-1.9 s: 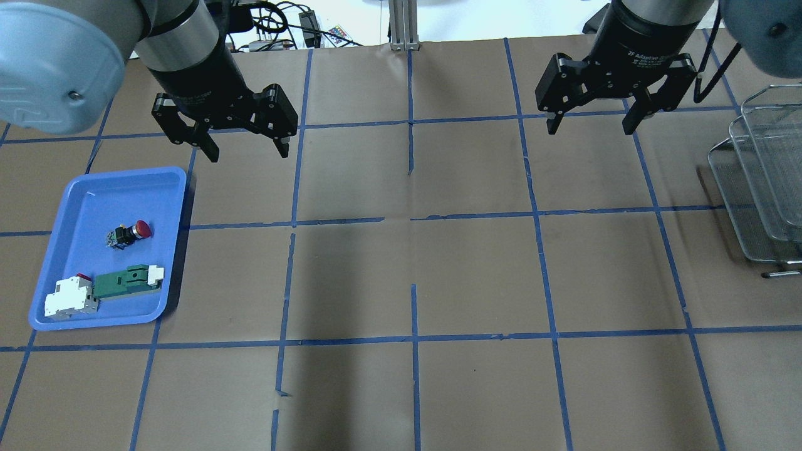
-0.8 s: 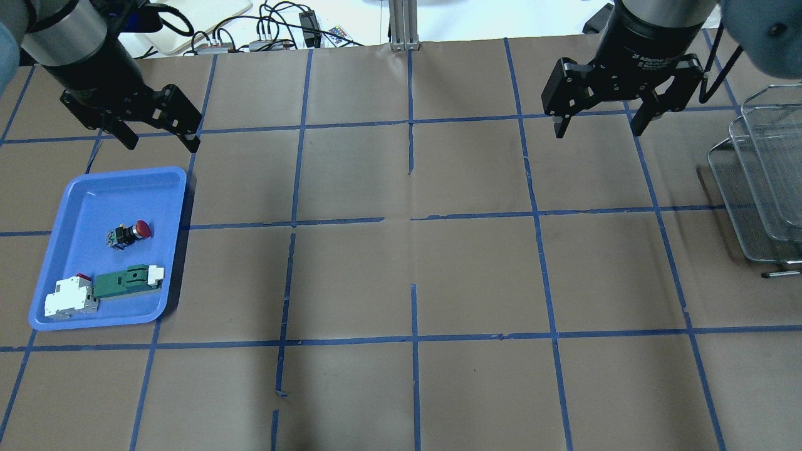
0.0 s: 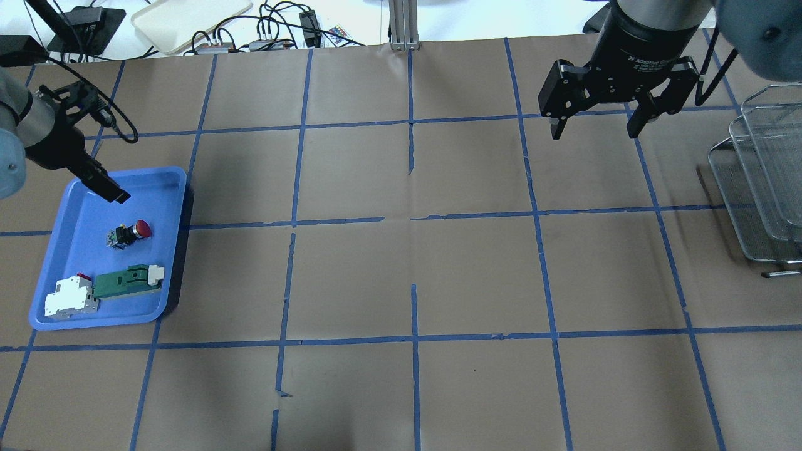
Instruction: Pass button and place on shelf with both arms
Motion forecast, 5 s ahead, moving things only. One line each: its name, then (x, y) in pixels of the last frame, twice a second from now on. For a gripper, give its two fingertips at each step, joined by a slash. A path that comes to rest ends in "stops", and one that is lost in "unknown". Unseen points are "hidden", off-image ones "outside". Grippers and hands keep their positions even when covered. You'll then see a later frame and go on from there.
red push button: (129, 234) (129, 234) (129, 234) (131, 234) (133, 233) (136, 232) (165, 210) (194, 188) (243, 168) (334, 136) (411, 108)
robot's left gripper: (97, 169)/(125, 198) (102, 198)/(111, 233) (118, 214)/(121, 249) (119, 220)/(122, 253) (108, 232)/(112, 258) (117, 238)/(119, 251) (110, 224)/(113, 237) (146, 198)/(147, 212) (229, 172)/(230, 187) (324, 140)/(322, 157) (397, 114)/(396, 133)
robot's right gripper: (558, 133)/(630, 132) (558, 133)/(630, 132) (557, 133)/(629, 132) (557, 133)/(629, 132) (557, 134)/(629, 133) (557, 134)/(629, 133) (554, 133)/(626, 133) (539, 122)/(607, 125) (534, 117)/(587, 105) (559, 110)/(581, 72) (546, 100)/(551, 48)

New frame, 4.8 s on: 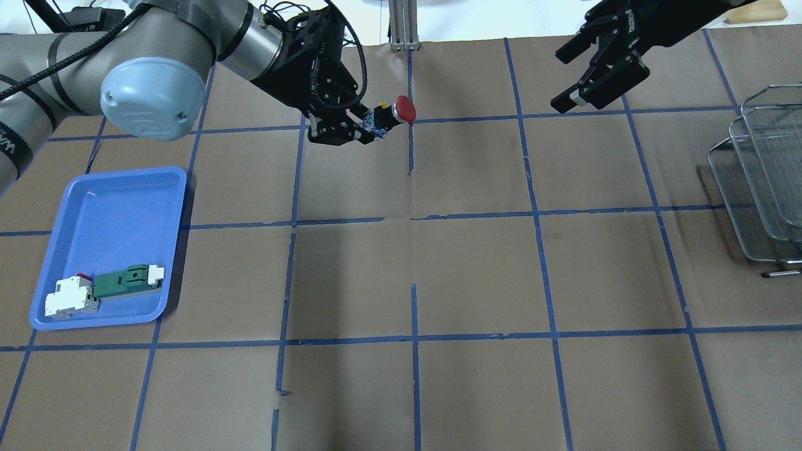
red push button: (388, 116) (446, 94) (487, 74) (496, 65) (500, 60) (501, 56) (501, 57) (501, 61) (502, 63) (544, 71) (637, 87)
robot's left gripper: (373, 122)/(371, 141) (433, 102)/(433, 122) (466, 85)/(467, 108) (472, 76)/(473, 100) (476, 72)/(477, 95) (476, 69)/(478, 93) (476, 70)/(478, 94) (476, 71)/(478, 96) (474, 61)/(479, 97) (447, 35)/(463, 97) (334, 66)/(367, 111)
robot's right gripper: (554, 106)/(563, 58) (530, 94)/(534, 39) (515, 103)/(516, 47) (514, 107)/(515, 49) (511, 106)/(514, 46) (502, 104)/(507, 44) (497, 98)/(502, 38) (490, 85)/(493, 56) (490, 84)/(493, 62) (498, 85)/(502, 63) (629, 94)/(636, 77)

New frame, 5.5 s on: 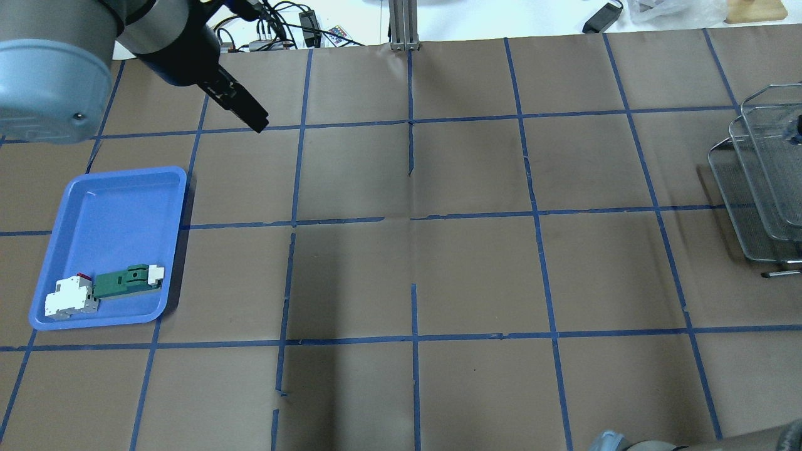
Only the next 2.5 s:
robot's left gripper: (220, 92)/(261, 126) (168, 98)/(222, 126) (138, 122)/(198, 146) (135, 135)/(199, 153) (134, 146)/(199, 160) (146, 150)/(211, 161)
robot's right gripper: outside outside outside outside (726, 116)/(784, 87) (571, 124)/(644, 116)

